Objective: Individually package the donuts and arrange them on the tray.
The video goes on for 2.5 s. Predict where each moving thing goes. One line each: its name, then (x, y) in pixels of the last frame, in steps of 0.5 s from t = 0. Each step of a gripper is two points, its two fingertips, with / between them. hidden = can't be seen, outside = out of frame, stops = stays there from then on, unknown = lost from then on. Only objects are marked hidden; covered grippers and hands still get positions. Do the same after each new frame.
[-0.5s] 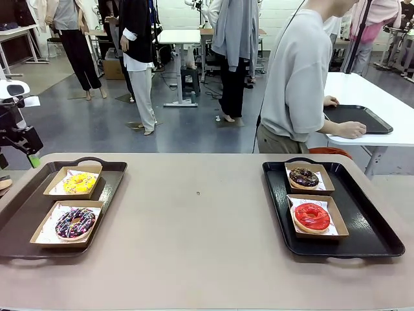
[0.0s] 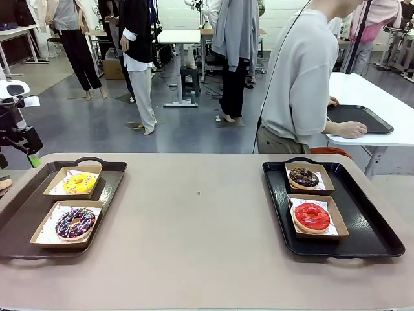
robot's left gripper: (36, 167)/(7, 168) (36, 167)/(7, 168) (36, 161)/(8, 166) outside outside outside

